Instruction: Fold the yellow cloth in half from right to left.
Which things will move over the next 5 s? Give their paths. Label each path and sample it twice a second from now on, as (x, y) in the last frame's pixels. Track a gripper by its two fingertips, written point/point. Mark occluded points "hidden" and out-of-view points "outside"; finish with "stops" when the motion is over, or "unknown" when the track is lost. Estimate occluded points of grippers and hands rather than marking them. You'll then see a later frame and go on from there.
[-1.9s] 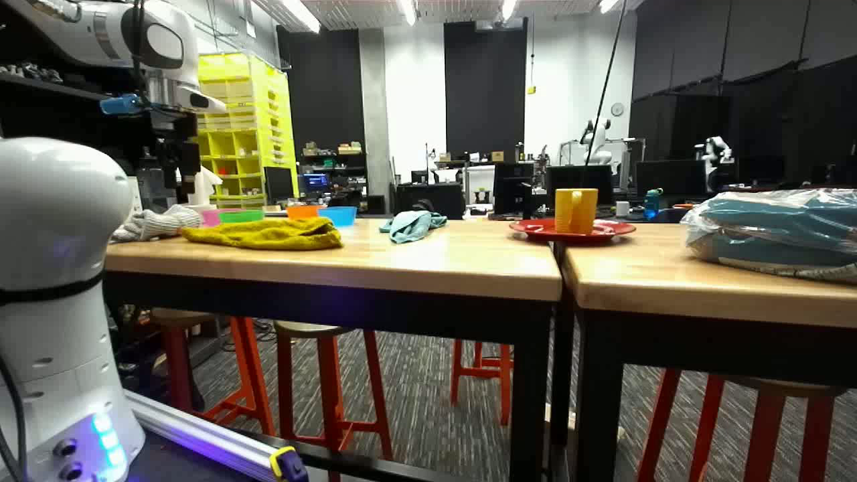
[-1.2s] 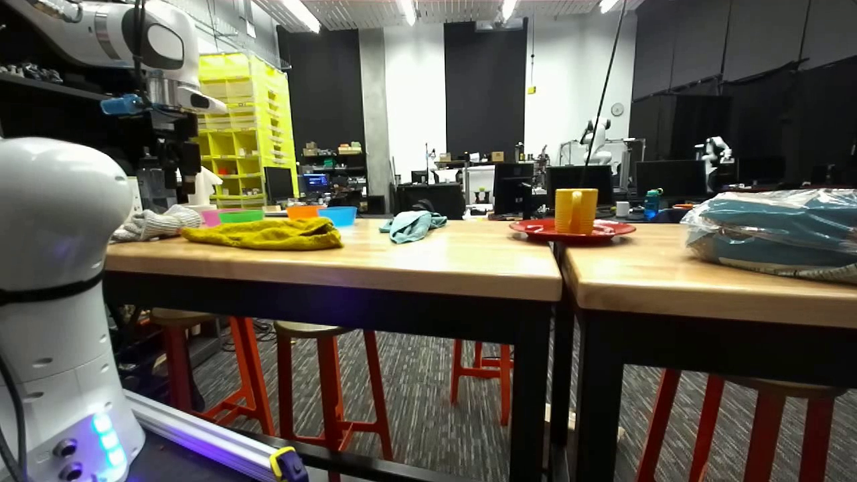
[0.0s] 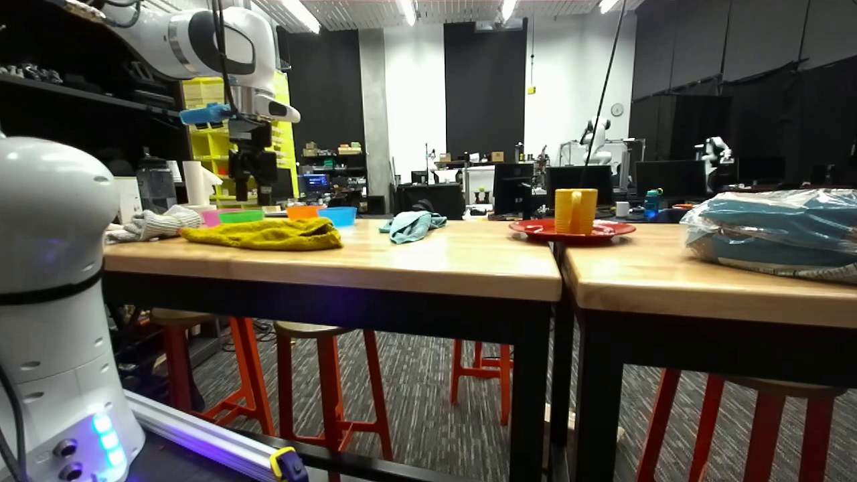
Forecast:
yellow cloth: (265, 234) (265, 234) (265, 234) (265, 234) (266, 233) (270, 223) (263, 218) (253, 221) (245, 224) (235, 225) (230, 226)
gripper: (263, 207)/(243, 202) (291, 223)/(273, 216) (304, 239)/(290, 230) (313, 247)/(308, 242) (313, 243)/(312, 242) (300, 195)/(299, 195) (259, 174)/(258, 174) (232, 186)/(231, 186) (217, 201)/(216, 200) (192, 211)/(191, 211) (183, 215)/(179, 214)

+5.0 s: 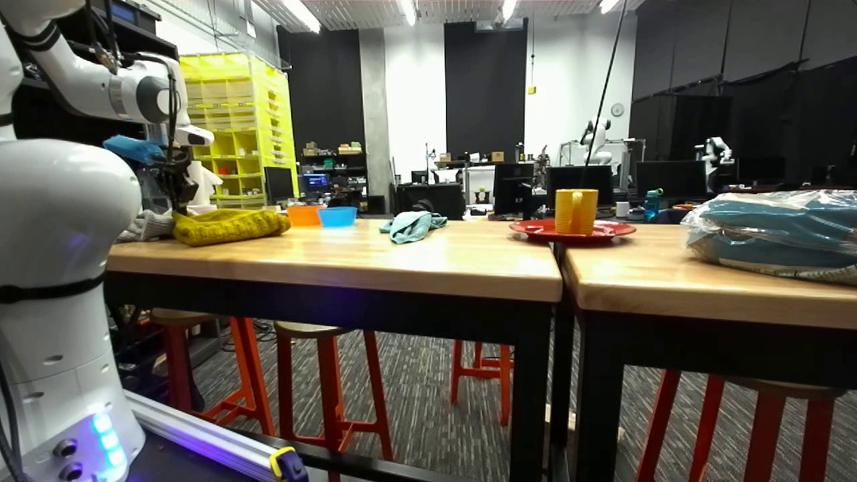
gripper: (183, 215)/(179, 214) (199, 206)/(183, 200) (211, 202)/(189, 193) (221, 210)/(200, 200) (226, 223)/(206, 211) (236, 226)/(216, 209) (234, 235)/(216, 217) (230, 238)/(212, 221) (224, 240)/(217, 233) (234, 228)/(232, 226) (239, 214)/(237, 212)

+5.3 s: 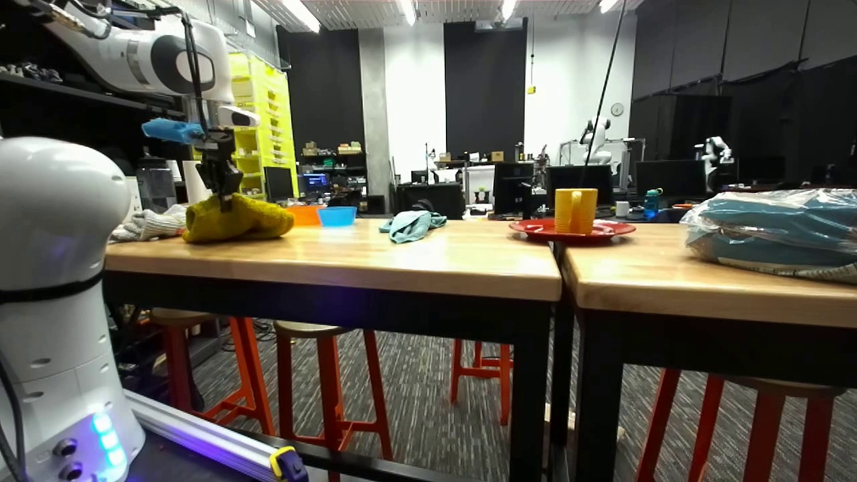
yellow cloth: (236, 220) (224, 219) (222, 213) (220, 209) (201, 205) (192, 202) (203, 204) (221, 213) (238, 221) stops
gripper: (227, 212)/(224, 211) (214, 213)/(212, 213) (216, 194)/(213, 194) (217, 187)/(214, 187) (203, 180)/(200, 180) (178, 168)/(175, 168) (204, 178)/(201, 177) (241, 199)/(238, 198) (264, 211)/(258, 209) (286, 207)/(272, 201) (269, 195)/(251, 188)

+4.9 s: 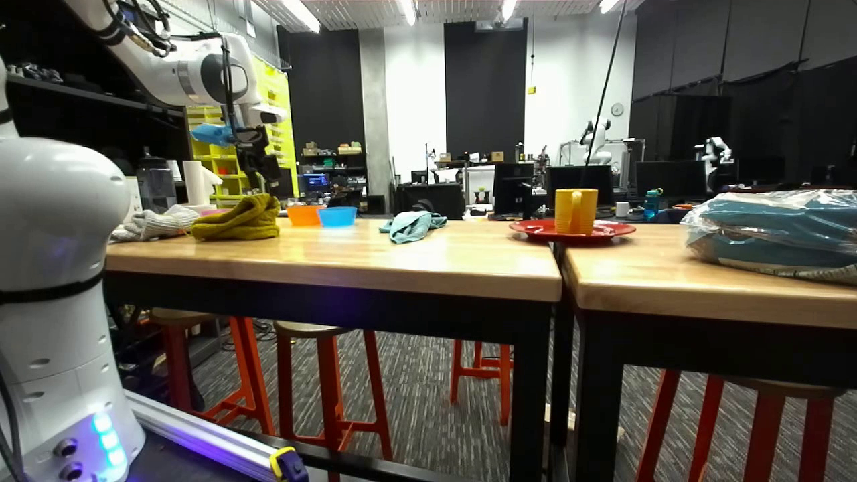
yellow cloth: (240, 221) (240, 221) (240, 221) (240, 224) (228, 227) (192, 229) (174, 228) stops
gripper: (274, 197)/(256, 190) (247, 188)/(225, 183) (253, 205)/(226, 205) (259, 222)/(230, 224) (248, 230)/(218, 230) (204, 235)/(172, 231) (185, 231)/(152, 227) (175, 208)/(139, 206) (191, 187)/(156, 186) (217, 176)/(185, 175) (230, 169)/(200, 168)

